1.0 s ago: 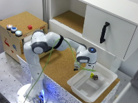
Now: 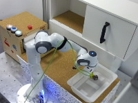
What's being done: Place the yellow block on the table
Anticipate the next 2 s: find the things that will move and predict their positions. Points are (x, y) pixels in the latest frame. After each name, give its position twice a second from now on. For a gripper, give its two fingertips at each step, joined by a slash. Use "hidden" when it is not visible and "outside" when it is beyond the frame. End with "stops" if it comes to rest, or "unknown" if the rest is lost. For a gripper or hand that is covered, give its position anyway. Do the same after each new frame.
yellow block: (92, 75) (92, 73) (87, 69) (81, 63) (75, 57)
gripper: (90, 76)/(94, 71) (91, 74)/(93, 72) (87, 65)/(88, 63) (79, 57)/(79, 55) (76, 55)/(74, 53)

